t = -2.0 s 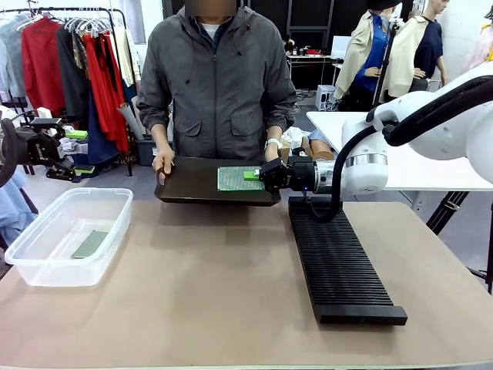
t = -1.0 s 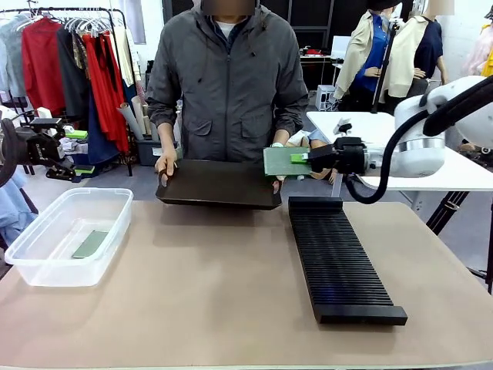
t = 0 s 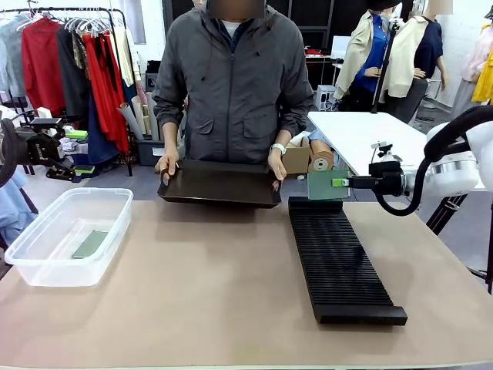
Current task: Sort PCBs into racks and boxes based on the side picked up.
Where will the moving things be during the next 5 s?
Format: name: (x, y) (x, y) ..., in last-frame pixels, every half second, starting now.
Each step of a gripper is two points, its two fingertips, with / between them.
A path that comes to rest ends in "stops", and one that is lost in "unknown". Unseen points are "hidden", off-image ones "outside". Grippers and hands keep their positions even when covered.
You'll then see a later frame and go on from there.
green circuit board: (329, 184) (329, 191) (330, 198) (330, 205) (328, 208) (326, 212) stops
robot's right gripper: (331, 182)/(332, 182) (334, 187)/(334, 187) (334, 196)/(335, 196) (333, 204)/(333, 204) (330, 206)/(330, 207) (329, 211)/(329, 211) stops

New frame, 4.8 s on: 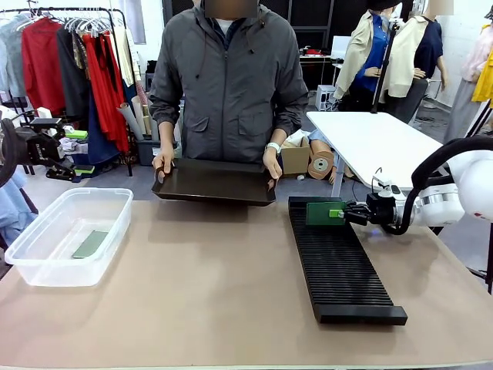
robot's right gripper: (329, 213)/(329, 213) (328, 213)/(329, 214) (329, 214)/(329, 214) (328, 211)/(330, 215) (328, 206)/(335, 215) (329, 205)/(337, 216) (329, 205)/(337, 216) (329, 205)/(337, 216) (329, 205)/(337, 216) (326, 186)/(335, 198) (329, 180)/(340, 184)

